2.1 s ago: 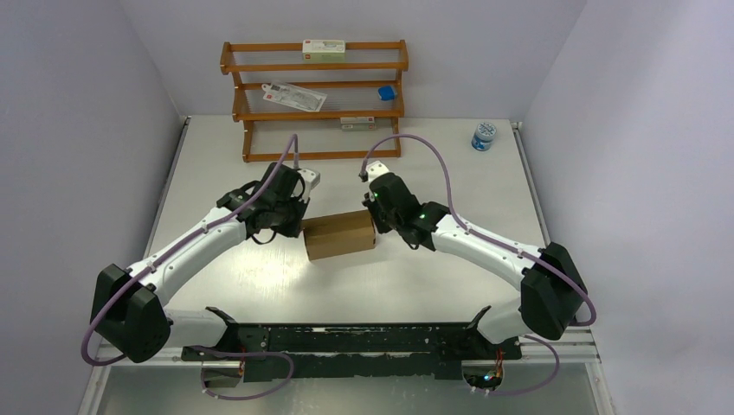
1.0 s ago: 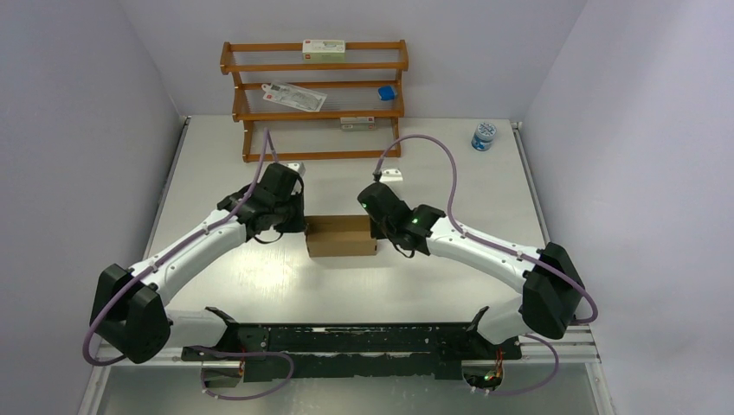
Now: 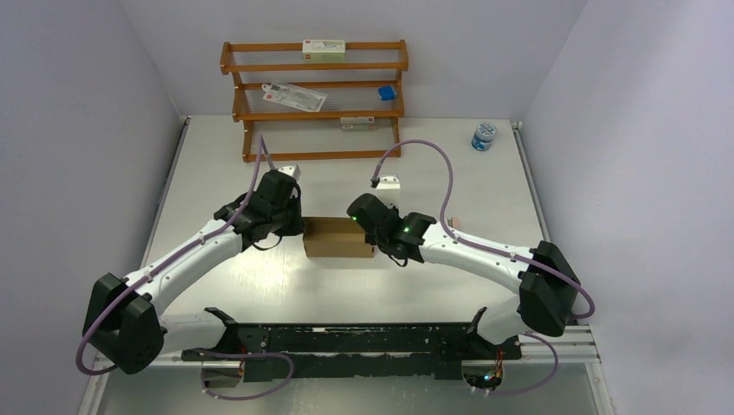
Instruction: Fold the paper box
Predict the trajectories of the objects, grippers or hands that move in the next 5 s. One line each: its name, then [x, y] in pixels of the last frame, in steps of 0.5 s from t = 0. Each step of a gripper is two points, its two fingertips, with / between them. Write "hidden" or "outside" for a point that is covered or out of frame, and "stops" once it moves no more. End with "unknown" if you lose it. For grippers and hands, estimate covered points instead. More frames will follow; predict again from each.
robot's left gripper: [304, 227]/[304, 227] [306, 232]/[306, 232] [306, 234]/[306, 234] [308, 233]/[308, 233] [309, 233]/[310, 233] [297, 236]/[317, 236] [293, 223]/[303, 220] [300, 240]/[305, 238] [295, 244]/[307, 240] [294, 226]/[310, 221] [299, 237]/[306, 234]
robot's right gripper: [374, 228]/[374, 228] [375, 231]/[375, 231] [371, 236]/[379, 236] [369, 214]/[392, 216] [369, 223]/[386, 225] [367, 224]/[382, 226] [366, 225]/[381, 227] [366, 228]/[379, 230] [366, 228]/[378, 230] [370, 227]/[384, 228] [364, 234]/[373, 235]

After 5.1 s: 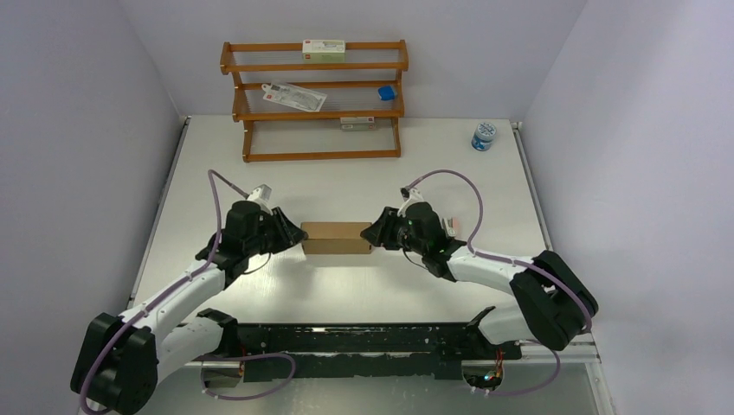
robot's left gripper: [299, 237]/[305, 234] [298, 236]/[301, 234] [298, 236]/[300, 235] [297, 236]/[299, 235] [283, 232]/[294, 228] [256, 199]/[279, 198] [224, 201]/[259, 198] [219, 203]/[255, 198] [216, 202]/[252, 198] [214, 204]/[251, 199] [223, 206]/[259, 205]
robot's right gripper: [363, 233]/[372, 234] [366, 232]/[373, 233] [367, 231]/[371, 231] [369, 231]/[372, 232] [371, 226]/[383, 225] [340, 232]/[356, 208] [331, 248]/[341, 218] [333, 240]/[337, 223] [343, 233]/[346, 215] [350, 259]/[352, 235] [344, 254]/[361, 224]

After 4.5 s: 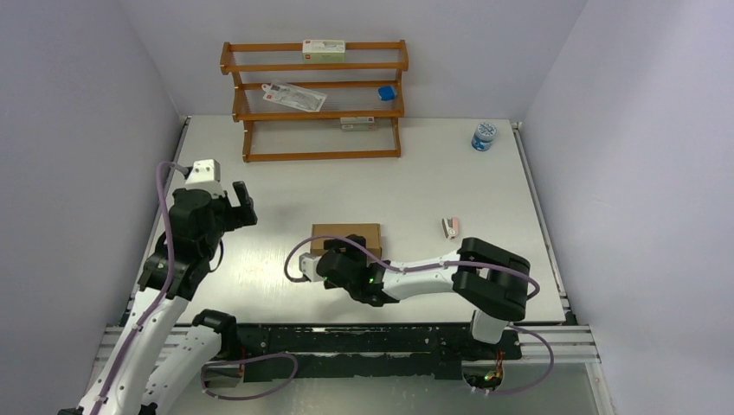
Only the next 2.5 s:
robot's left gripper: [214, 204]/[251, 199] [223, 206]/[259, 205] [204, 210]/[241, 204] [187, 214]/[225, 204] stops
robot's right gripper: [350, 259]/[351, 235] [344, 255]/[361, 224] [411, 191]/[446, 192] [463, 193]/[500, 205] stops

